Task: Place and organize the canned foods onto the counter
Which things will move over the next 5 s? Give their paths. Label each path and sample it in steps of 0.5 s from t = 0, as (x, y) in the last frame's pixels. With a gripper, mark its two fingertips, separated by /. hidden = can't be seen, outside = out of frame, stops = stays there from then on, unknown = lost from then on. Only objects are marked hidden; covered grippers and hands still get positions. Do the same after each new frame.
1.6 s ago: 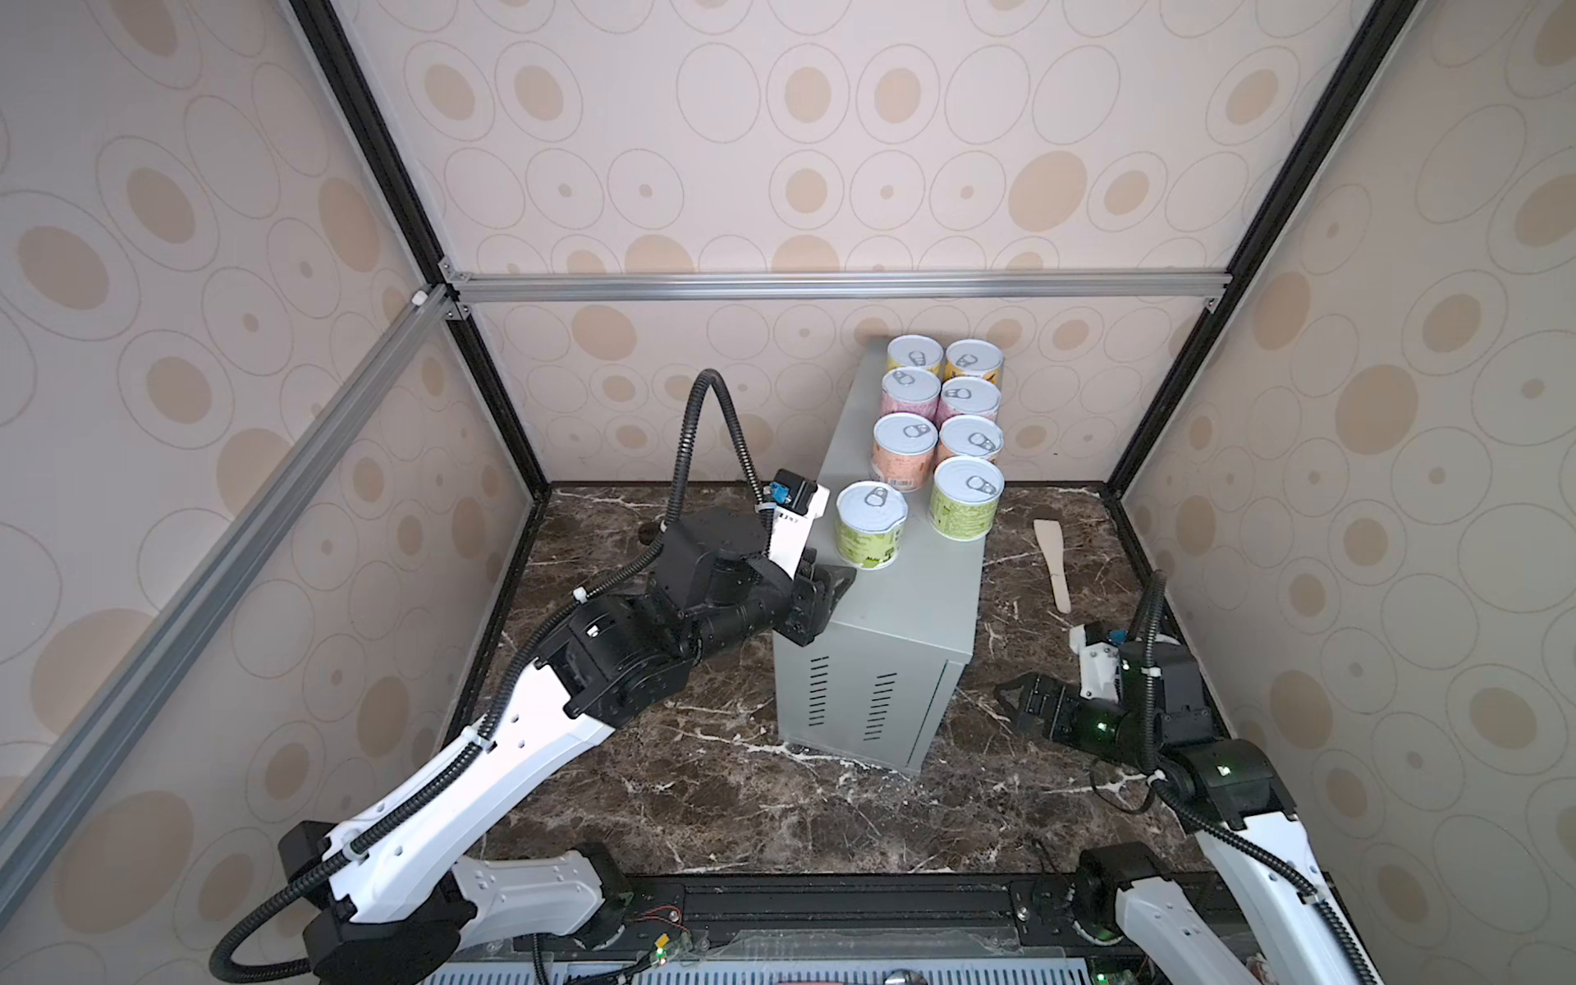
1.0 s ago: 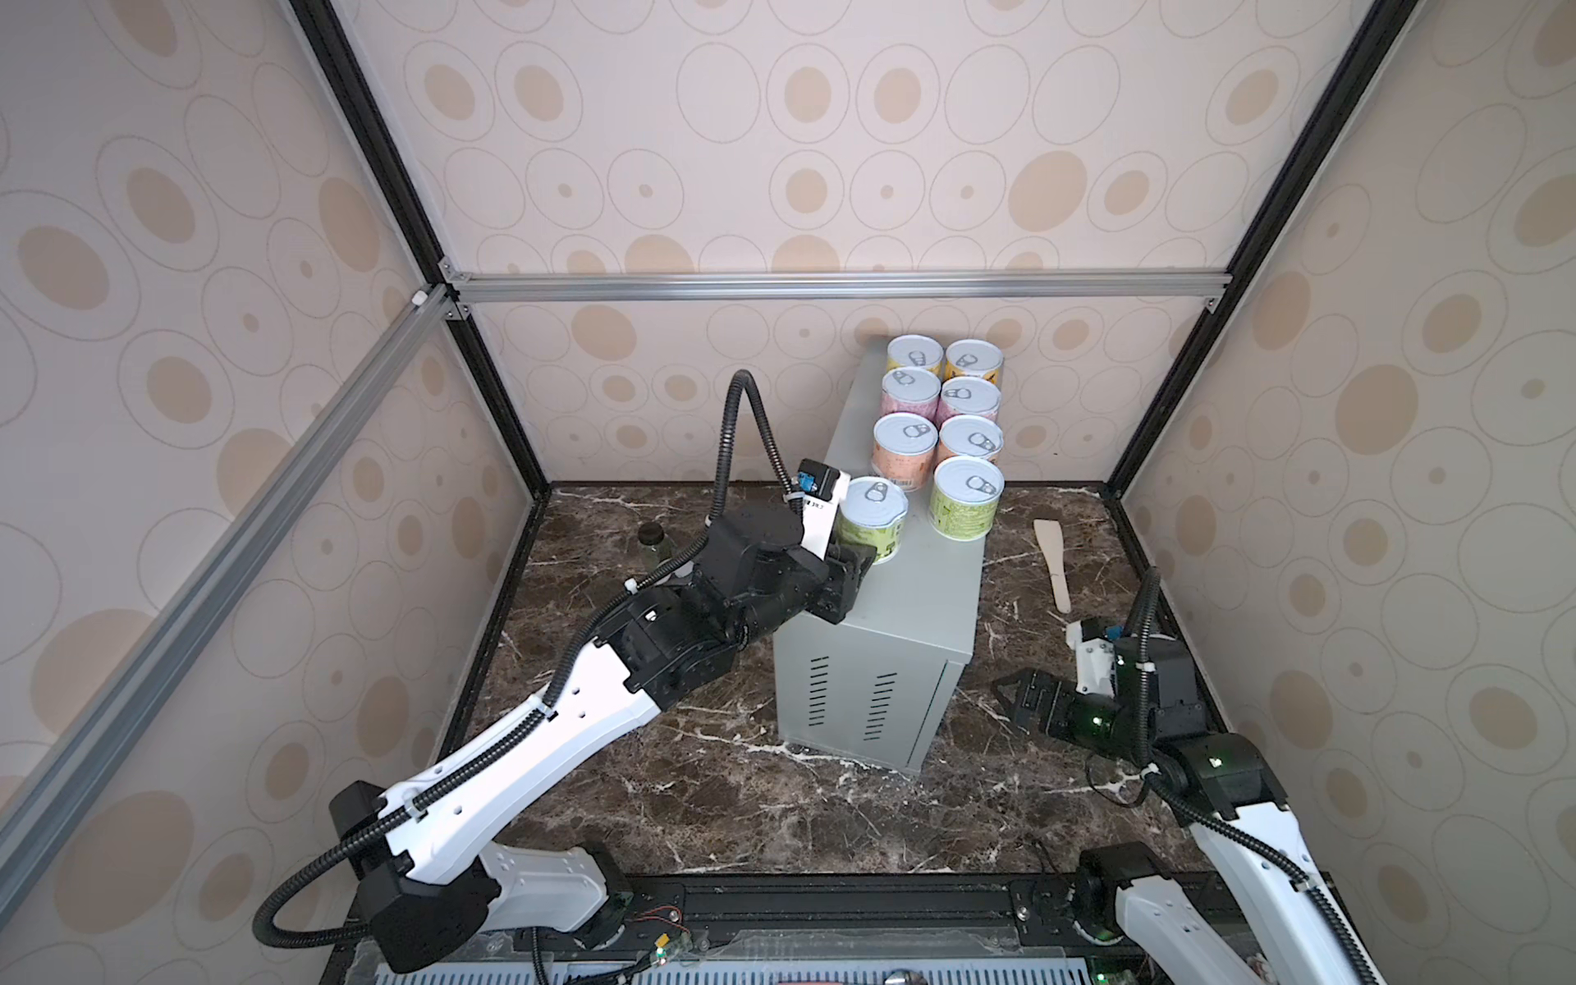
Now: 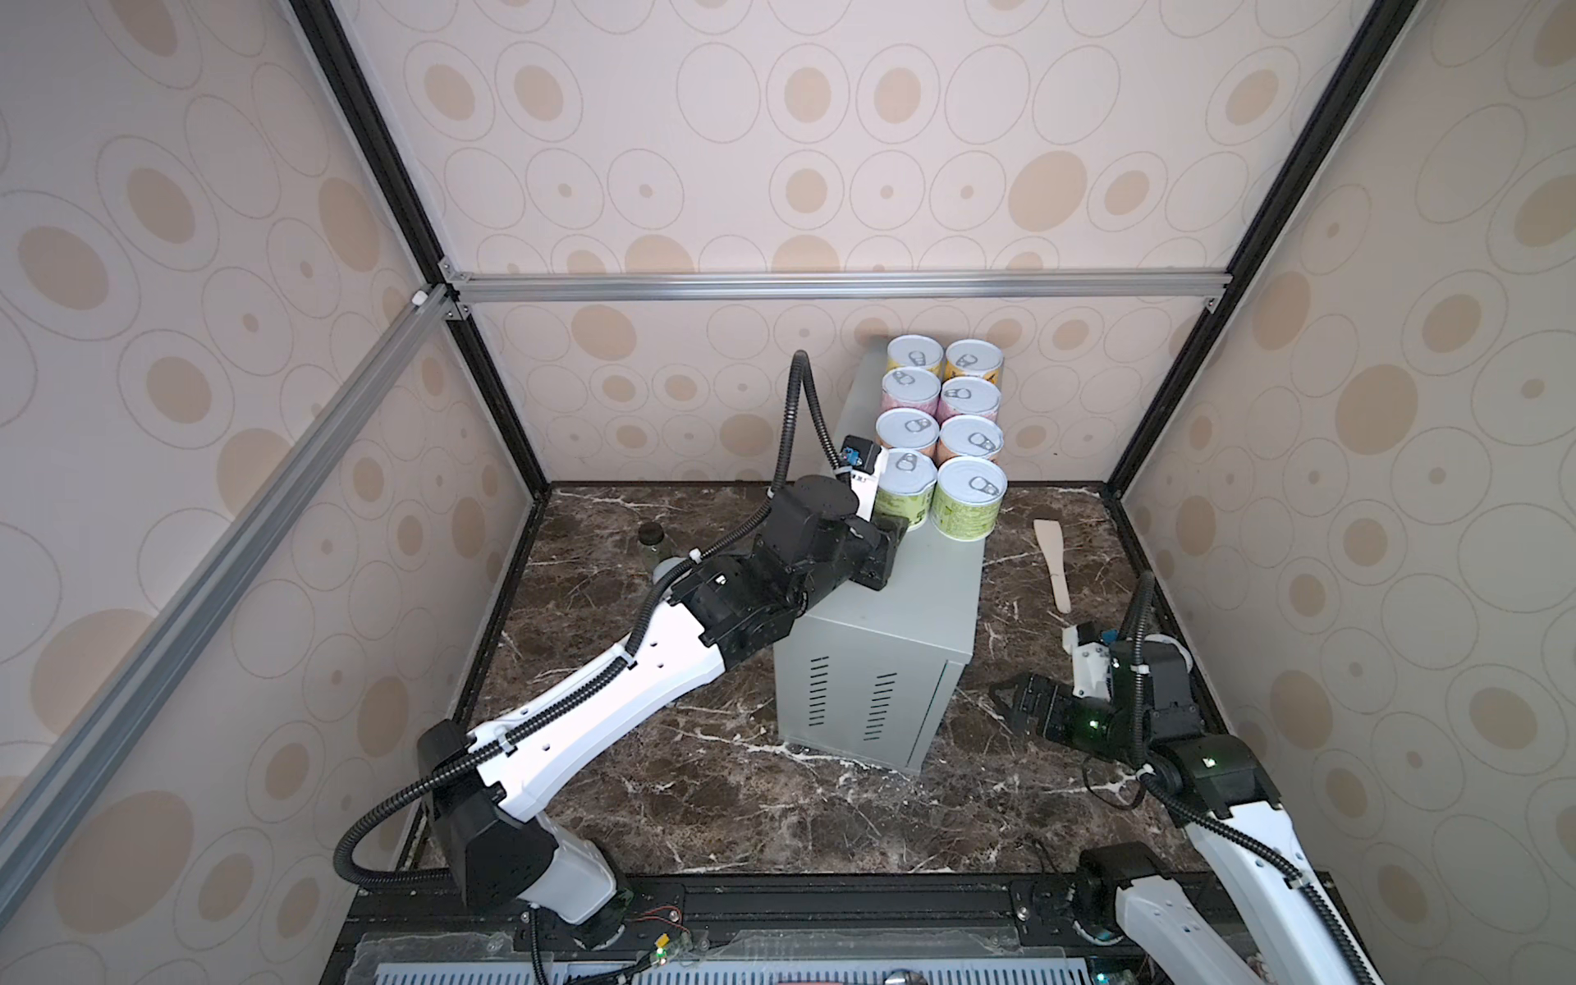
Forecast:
light blue can: hidden hidden hidden hidden hidden hidden (1145, 667) (1145, 667) (1144, 666) (1136, 659) (1115, 642)
robot's left gripper: (872, 513)/(908, 525) (848, 509)/(898, 527) (729, 548)/(806, 571) (633, 606)/(711, 606) (623, 631)/(693, 617) (649, 639)/(712, 630) stops
robot's right gripper: (993, 688)/(1046, 706) (1001, 686)/(1056, 706) (1036, 687)/(1100, 715) (1067, 686)/(1137, 722) (1097, 674)/(1165, 717) (1134, 659)/(1195, 707) (1138, 646)/(1190, 693) (1130, 646)/(1182, 687) (1132, 648)/(1178, 682) (1124, 647)/(1165, 676) (1086, 618)/(1132, 643)

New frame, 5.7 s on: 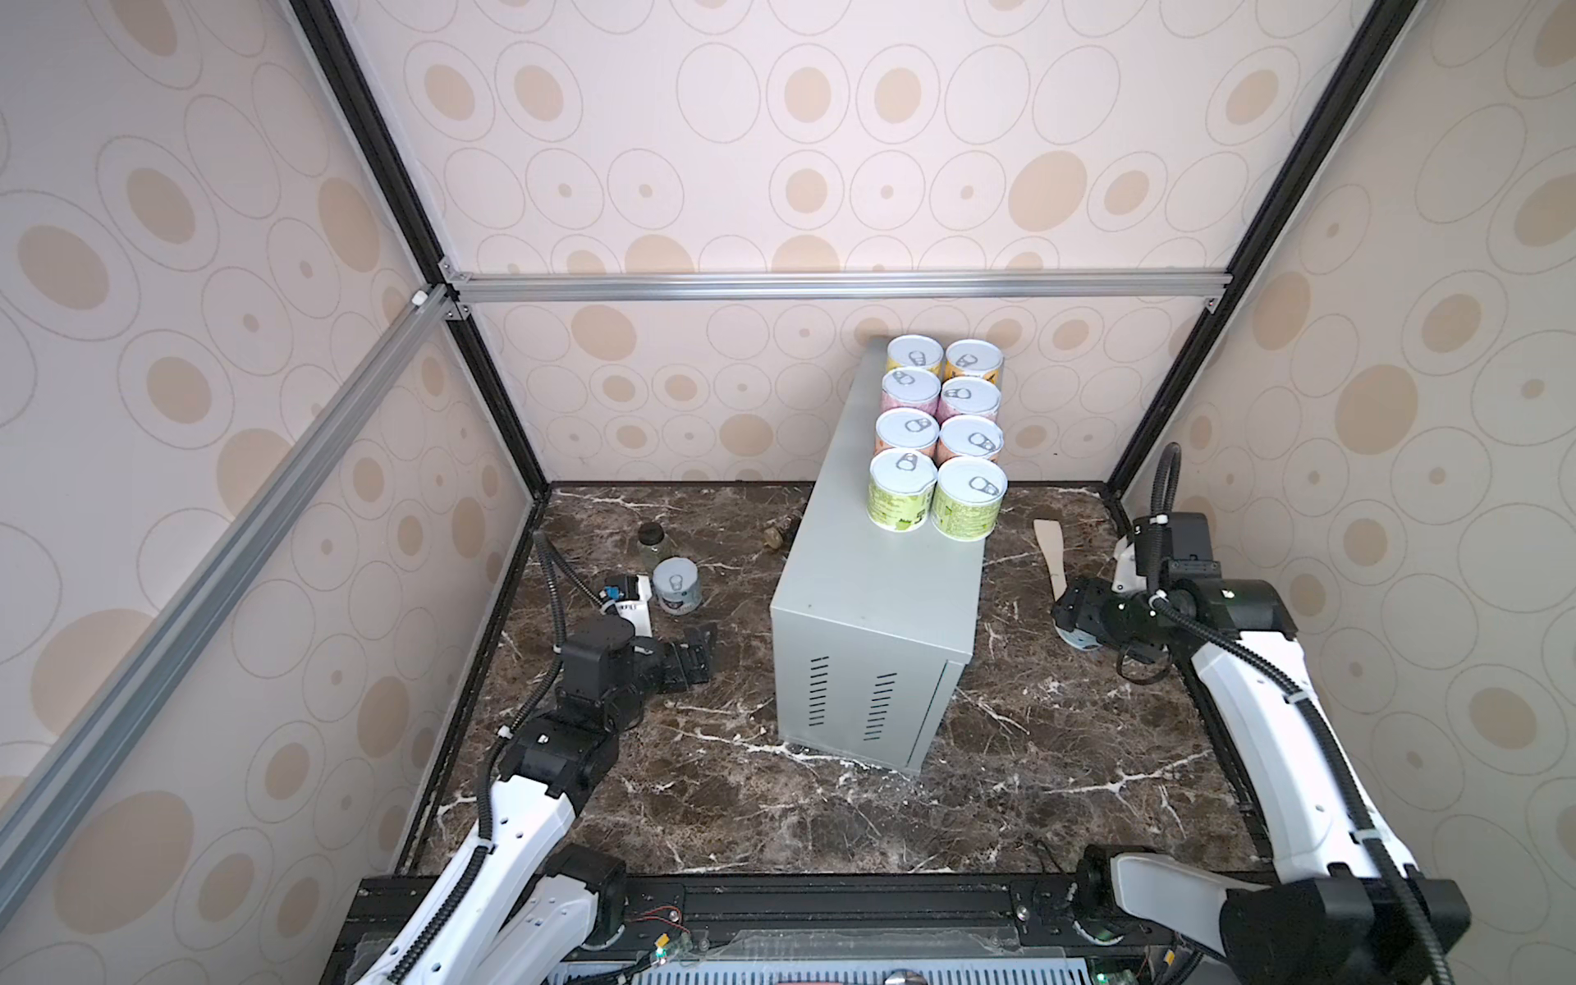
light blue can: (1086, 618) (1057, 598) (1028, 578) (998, 560) (967, 551) (959, 549) (959, 550) (961, 552) stops
robot's right gripper: (1060, 608)/(1111, 629) (1049, 595)/(1104, 609) (1024, 595)/(1084, 595) (952, 573)/(1012, 561) (918, 568)/(979, 554) (917, 564)/(979, 550) (913, 566)/(981, 549) (922, 566)/(988, 549) (926, 569)/(1005, 548) (973, 585)/(1055, 563) (1066, 625)/(1133, 614)

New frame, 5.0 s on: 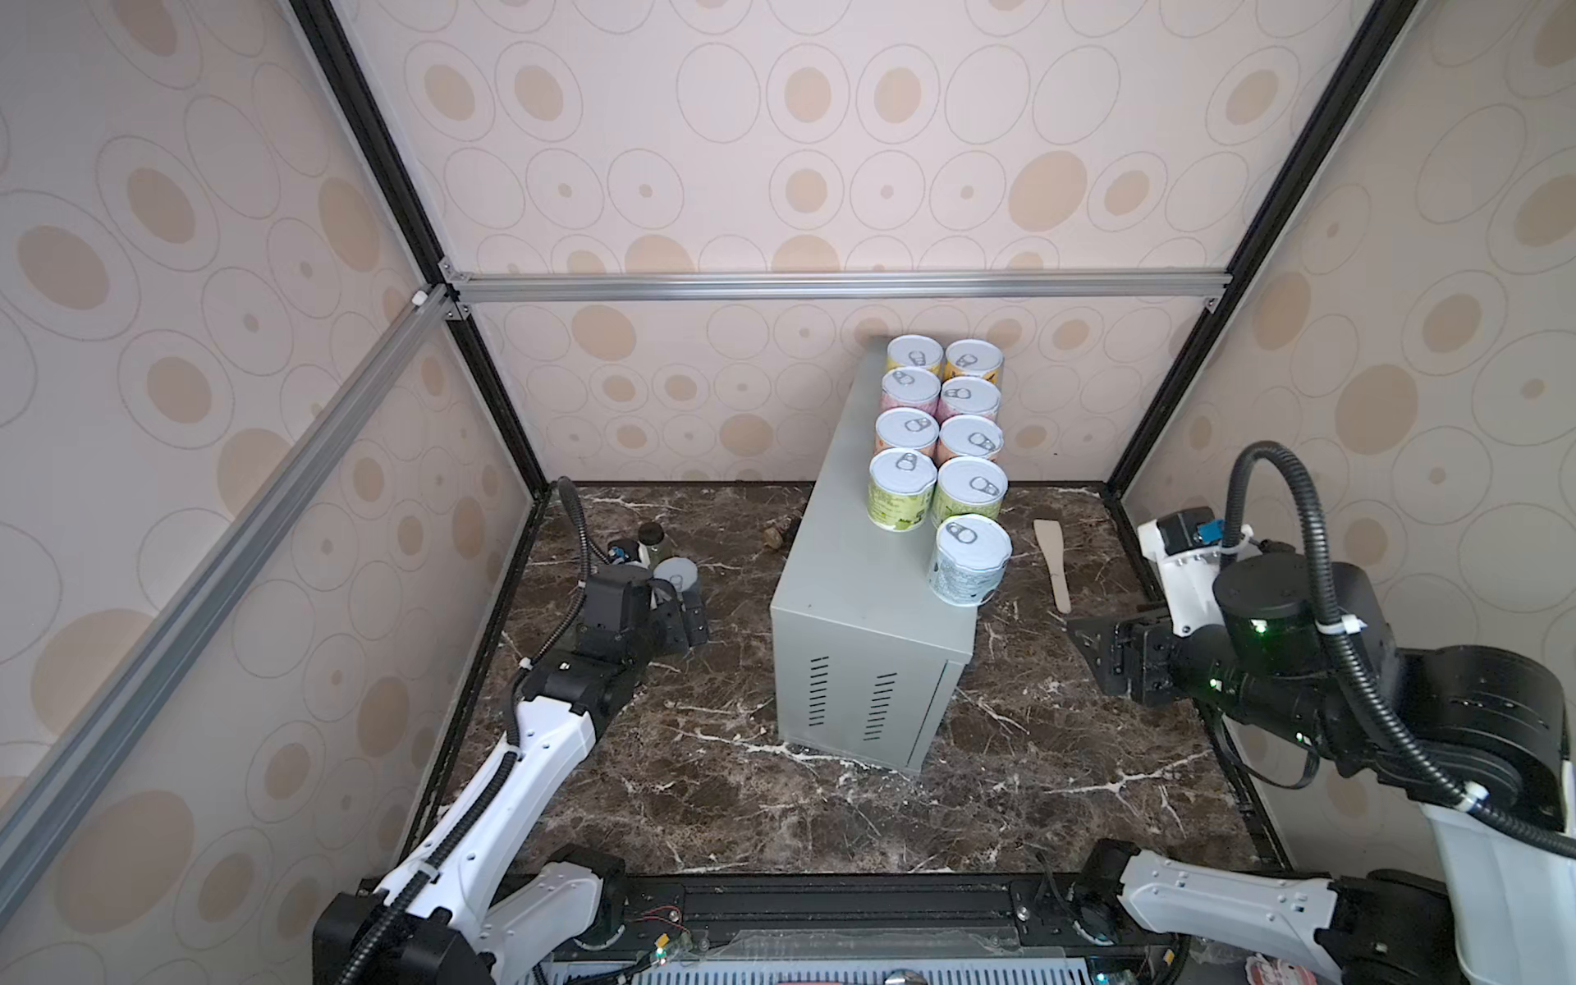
light blue can: (677, 586) (677, 586) (677, 586) hidden (685, 586) (685, 591) (689, 596) (701, 601) (696, 579) (716, 560) (765, 556)
robot's left gripper: (635, 614)/(700, 602) (636, 607)/(700, 593) (643, 605)/(704, 592) (649, 598)/(705, 585) (649, 592)/(699, 580) (655, 583)/(696, 575) (654, 580)/(698, 570) (683, 590)/(732, 587) (676, 572)/(732, 574) (692, 540)/(750, 553) (747, 531)/(802, 554)
robot's right gripper: (1066, 625)/(1133, 614) (1052, 668)/(1121, 672) (1023, 678)/(1086, 699) (1001, 684)/(1062, 705) (989, 681)/(1047, 701) (987, 683)/(1044, 702) (985, 685)/(1042, 702) (985, 689)/(1041, 706) (986, 699)/(1041, 716) (1000, 686)/(1059, 702) (1007, 678)/(1069, 693)

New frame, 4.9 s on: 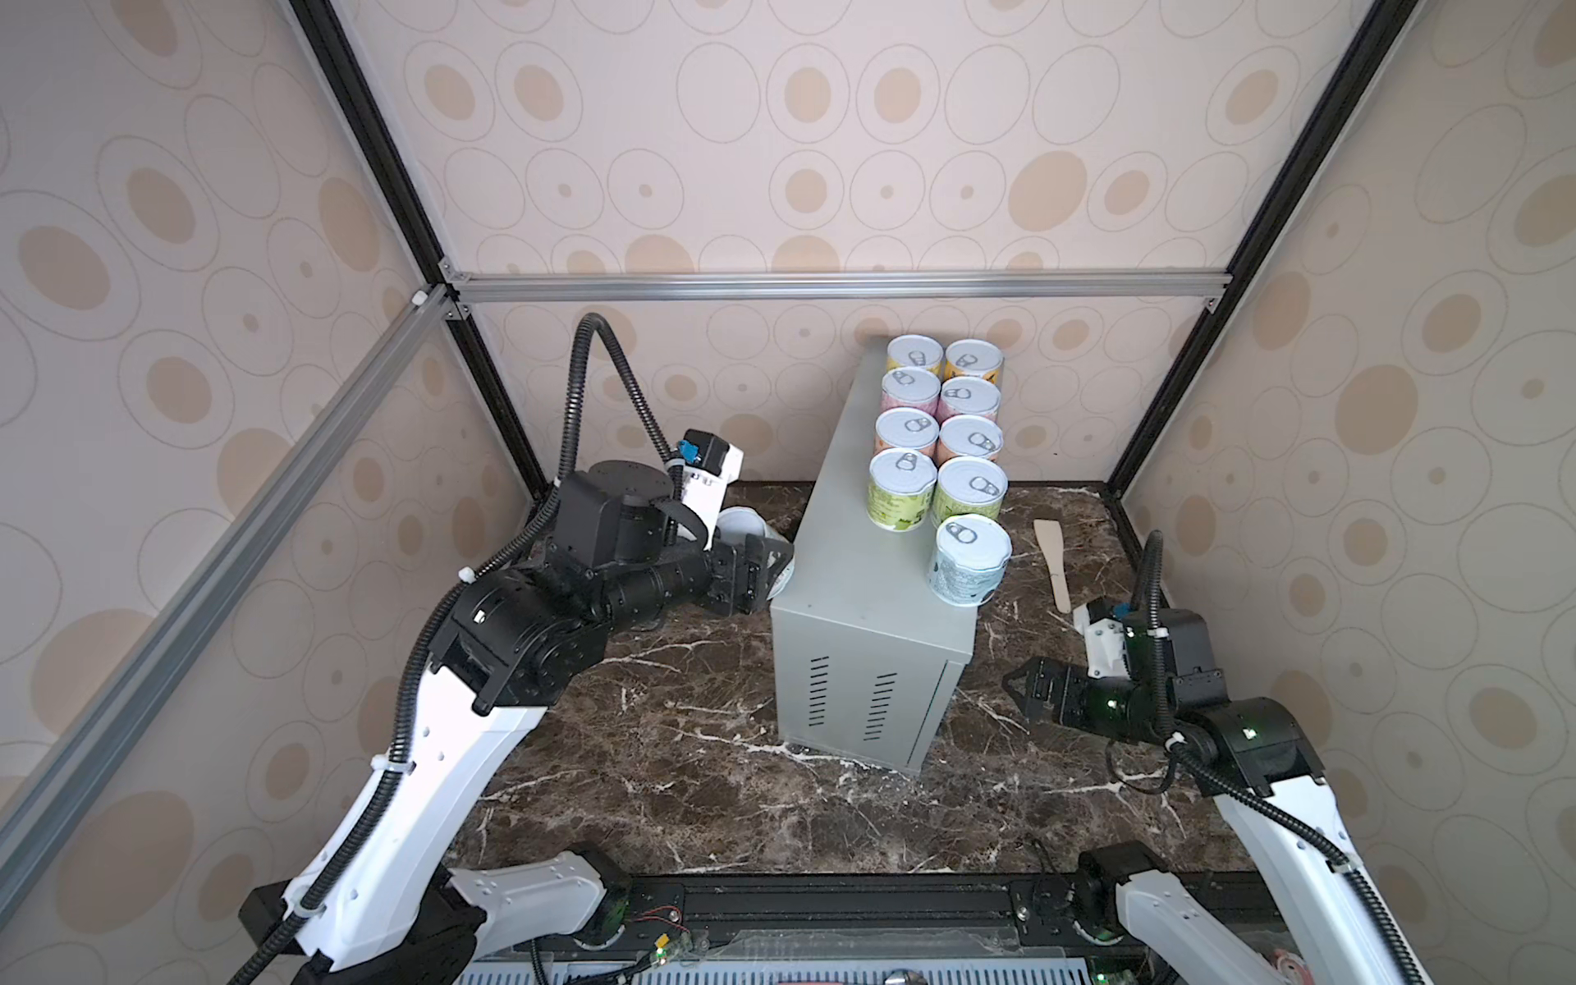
light blue can: (751, 554) (820, 561) (869, 559) (885, 550) (888, 548) (884, 551) (884, 550) (891, 544) stops
robot's left gripper: (736, 532)/(792, 553) (803, 537)/(858, 569) (847, 537)/(901, 572) (864, 523)/(922, 558) (858, 505)/(933, 549) (805, 505)/(859, 533) (811, 557)/(854, 581) (831, 552)/(873, 574) (800, 555)/(852, 579) (658, 575)/(737, 579) (578, 643)/(648, 624)
robot's right gripper: (1005, 679)/(1066, 695) (1011, 682)/(1074, 697) (1010, 682)/(1074, 697) (1024, 665)/(1088, 679) (1025, 647)/(1089, 660) (1020, 610)/(1078, 623) (1002, 592)/(1058, 604) (990, 577)/(1045, 588) (1014, 576)/(1080, 587) (1039, 644)/(1112, 657) (1035, 665)/(1103, 680)

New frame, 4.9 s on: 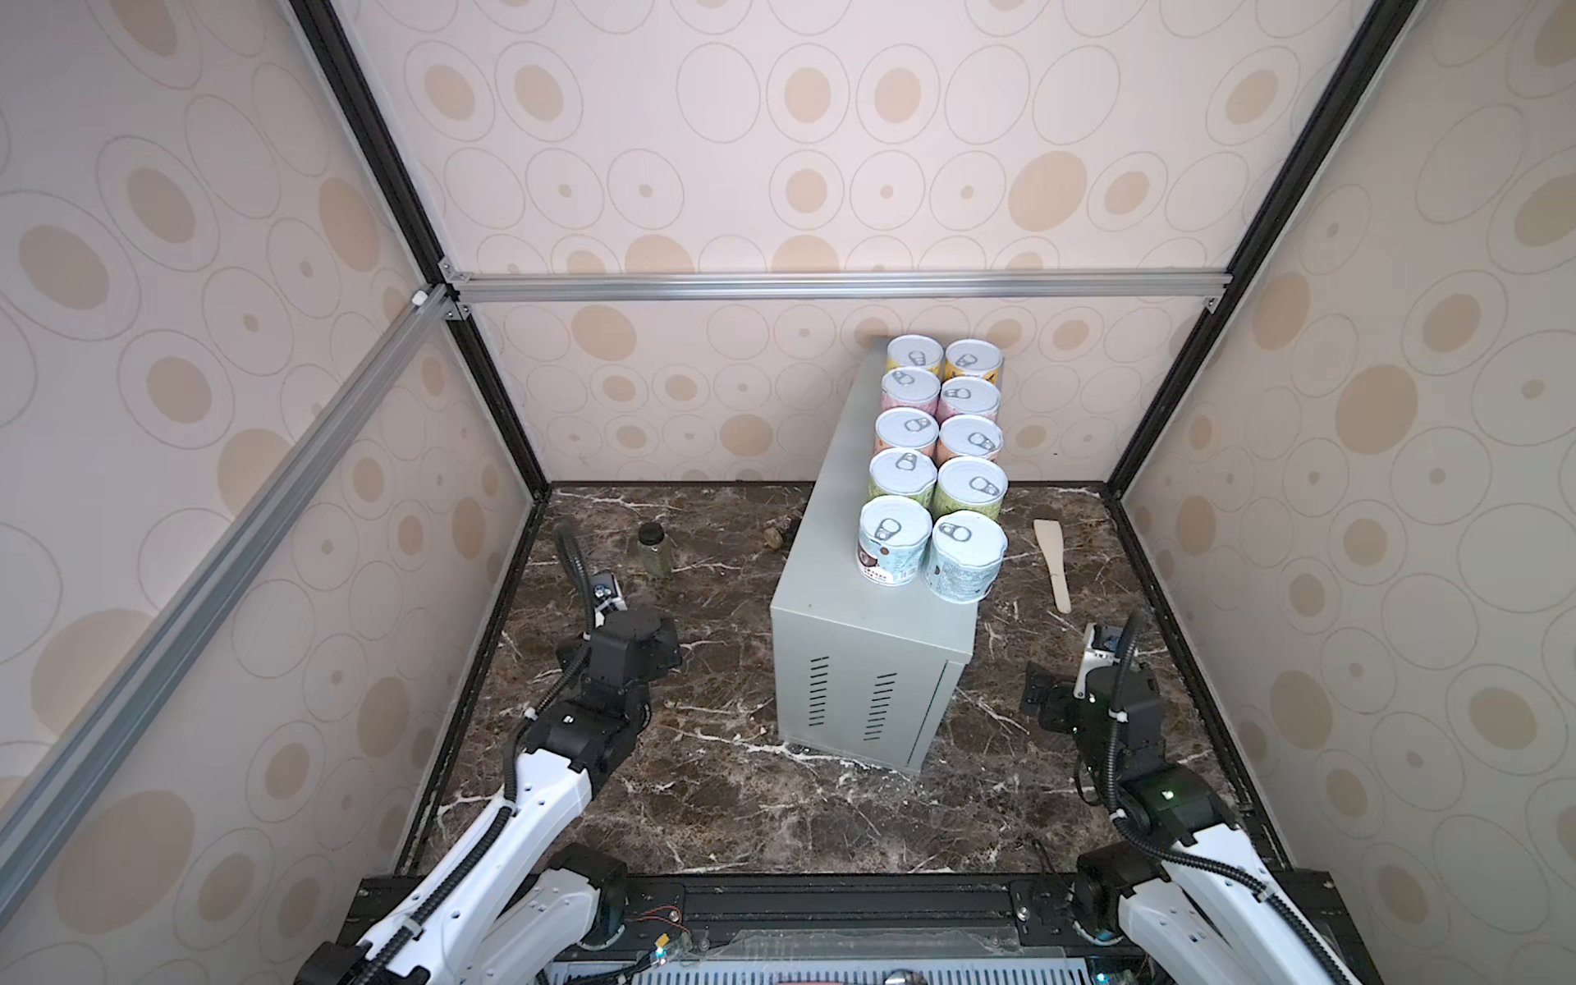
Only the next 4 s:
robot's left gripper: (584, 635)/(655, 618) (552, 646)/(616, 622) (564, 629)/(628, 612) (579, 617)/(644, 606) stops
robot's right gripper: (1035, 664)/(1105, 678) (1030, 640)/(1099, 651) (1025, 635)/(1090, 645) (1004, 606)/(1066, 608) stops

